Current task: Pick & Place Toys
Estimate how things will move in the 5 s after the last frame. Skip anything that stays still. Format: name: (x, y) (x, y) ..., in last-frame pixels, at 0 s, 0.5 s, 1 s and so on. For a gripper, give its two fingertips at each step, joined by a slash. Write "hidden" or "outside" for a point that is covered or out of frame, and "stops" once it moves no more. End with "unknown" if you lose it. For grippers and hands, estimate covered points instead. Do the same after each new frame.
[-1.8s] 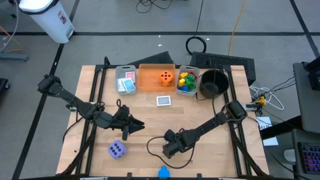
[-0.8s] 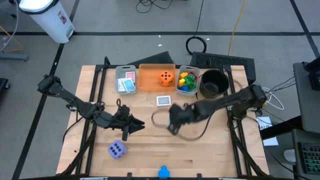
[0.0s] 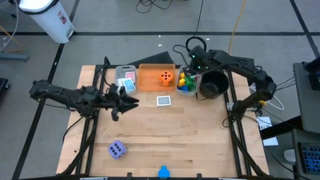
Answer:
robot's left gripper: (140, 101)/(139, 105) (137, 100)/(136, 104) (137, 100)/(136, 104) (137, 100)/(136, 104) (137, 101)/(137, 105) (137, 104)/(136, 108) (137, 104)/(136, 108) (133, 115)/(132, 118) (130, 119)/(130, 122) stops
robot's right gripper: (190, 72)/(193, 71) (187, 78)/(190, 77) (188, 82)/(191, 81) (185, 81)/(191, 79) (165, 79)/(170, 78) (152, 97)/(153, 91) (156, 103)/(158, 95) (154, 107)/(157, 98) (157, 109)/(157, 98) (161, 104)/(163, 93) (165, 106)/(166, 96)

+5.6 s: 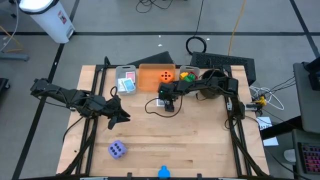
grey card deck: (163, 102) (160, 98) (157, 94) (154, 90) (155, 91) (157, 91) (156, 91) (147, 84) (134, 78) (127, 73) (124, 73)
robot's left gripper: (131, 117)/(131, 120) (131, 116)/(131, 119) (136, 98)/(137, 99) (142, 90)/(143, 91) (151, 91)/(153, 93) (155, 94)/(158, 95) (156, 93)/(156, 94) (151, 86)/(152, 87) (131, 79)/(133, 79) (122, 69)/(123, 70) (122, 75)/(123, 76)
robot's right gripper: (167, 107)/(168, 98) (164, 108)/(165, 100) (154, 101)/(156, 91) (155, 96)/(158, 86) (157, 98)/(160, 88) (158, 100)/(160, 89) (159, 100)/(161, 89) (162, 87)/(167, 76) (166, 80)/(171, 71) (159, 93)/(165, 84) (161, 99)/(166, 89)

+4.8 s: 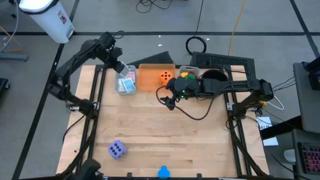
grey card deck: (123, 69) (124, 77) (125, 79) (127, 84) stops
robot's left gripper: (121, 70)/(122, 71) (124, 78)/(125, 78) (124, 78)/(125, 78) (120, 74)/(124, 76) (122, 62)/(125, 64) (114, 59)/(116, 63) (103, 86)/(103, 89) (102, 82)/(103, 86) (119, 75)/(121, 77) (127, 103)/(128, 107) (122, 139)/(123, 143)
robot's right gripper: (160, 98)/(166, 89) (161, 99)/(166, 89) (161, 98)/(166, 89) (161, 98)/(166, 89) (160, 97)/(165, 88) (156, 95)/(162, 87) (152, 91)/(158, 83) (152, 93)/(156, 87) (154, 103)/(156, 95) (158, 107)/(159, 99) (159, 113)/(160, 104)

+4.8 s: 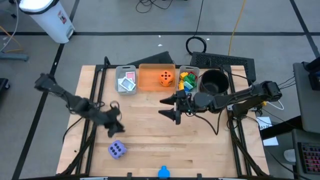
robot's left gripper: (125, 127)/(126, 131) (116, 144)/(119, 148) (114, 147)/(117, 152) (113, 147)/(116, 154) (114, 145)/(119, 158) (110, 142)/(118, 154) (112, 145)/(120, 156) (111, 144)/(119, 155) (113, 143)/(118, 155) (115, 141)/(119, 153) (115, 142)/(119, 152)

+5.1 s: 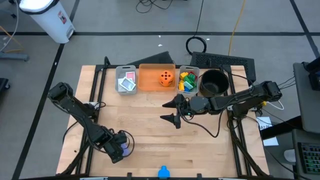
purple die: (122, 148) (123, 144) (125, 144) (126, 143) (127, 142) (127, 139) (126, 136) stops
robot's left gripper: (115, 143)/(119, 152) (117, 139)/(121, 147) (120, 141)/(121, 144) (122, 139)/(123, 141) (124, 137)/(124, 138) (125, 136)/(125, 136) (121, 128)/(124, 133) (113, 125)/(118, 134) (112, 127)/(117, 137) (117, 128)/(122, 139) (118, 125)/(124, 136)

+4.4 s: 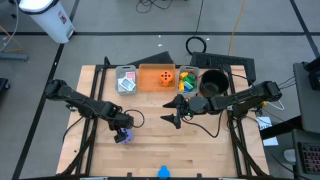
robot's left gripper: (116, 128)/(121, 139) (118, 125)/(124, 136) (120, 125)/(126, 137) (121, 127)/(126, 139) (119, 129)/(123, 141) (120, 127)/(124, 139) (119, 120)/(122, 134) (123, 124)/(123, 138) (123, 124)/(123, 138) (125, 126)/(125, 140) (126, 127)/(125, 141)

